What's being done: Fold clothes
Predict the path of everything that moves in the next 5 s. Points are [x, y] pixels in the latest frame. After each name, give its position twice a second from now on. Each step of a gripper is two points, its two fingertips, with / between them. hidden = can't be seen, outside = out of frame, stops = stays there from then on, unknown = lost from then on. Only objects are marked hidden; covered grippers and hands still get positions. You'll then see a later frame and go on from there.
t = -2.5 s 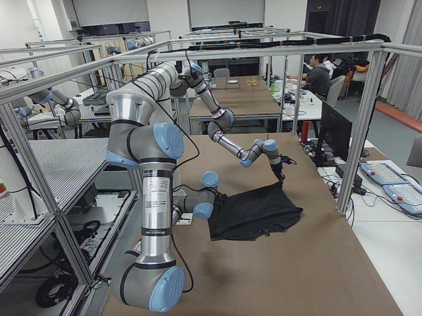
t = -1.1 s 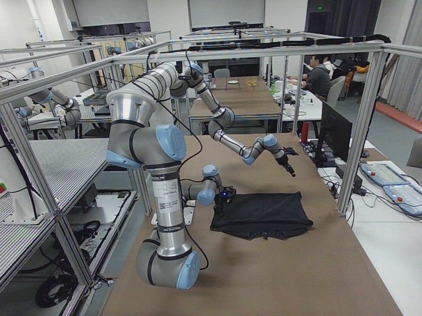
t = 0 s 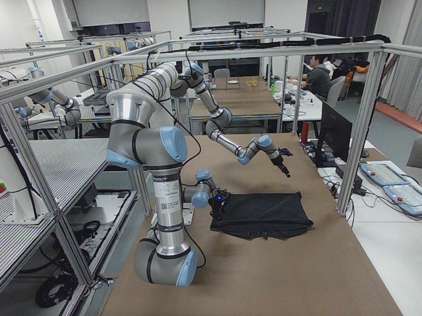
black garment: [262, 215] [262, 215] [262, 215] [262, 215] [260, 216] [254, 219] stops
left gripper: [220, 220]/[214, 217] [220, 221]/[217, 217] [221, 221]/[221, 218] [223, 223]/[225, 220] [219, 226]/[220, 224] [208, 228]/[210, 226] [208, 228]/[210, 226] [207, 229]/[209, 226] [206, 233]/[204, 230] [204, 236]/[199, 234] [205, 235]/[200, 233]

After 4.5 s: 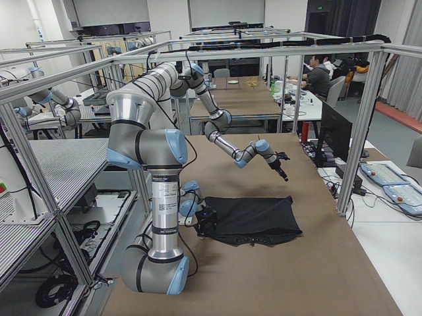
left gripper: [204, 236]/[198, 234] [205, 235]/[201, 233] [206, 233]/[202, 232] [204, 230]/[201, 229] [202, 227]/[200, 225] [201, 227]/[199, 226] [201, 227]/[199, 226] [201, 227]/[199, 226] [201, 227]/[199, 226] [201, 227]/[199, 225] [214, 227]/[213, 226]
right gripper: [286, 182]/[288, 180] [286, 182]/[288, 180] [284, 182]/[287, 180] [271, 182]/[276, 181] [258, 181]/[265, 182] [235, 188]/[242, 189] [216, 194]/[222, 195] [210, 195]/[216, 196] [207, 197]/[211, 197] [206, 195]/[209, 195] [218, 194]/[220, 193]

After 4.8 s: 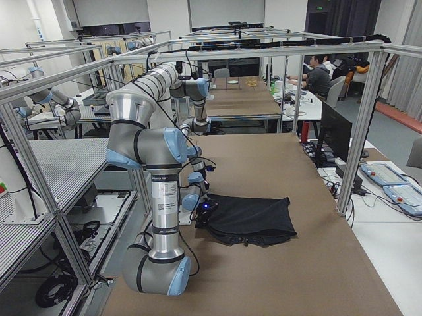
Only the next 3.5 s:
black garment: [247, 219] [256, 219] [265, 219] [273, 220] stops
left gripper: [200, 226]/[198, 225] [231, 228]/[230, 227] [261, 230]/[261, 229] [292, 232]/[293, 230] [302, 239]/[304, 237] [309, 246]/[312, 244] [332, 274]/[336, 269] [357, 305]/[363, 298]
right gripper: [206, 194]/[208, 194] [232, 194]/[234, 193] [259, 194]/[261, 193] [285, 194]/[287, 193] [292, 185]/[294, 183] [297, 176]/[299, 173] [291, 158]/[293, 155] [280, 140]/[282, 138]

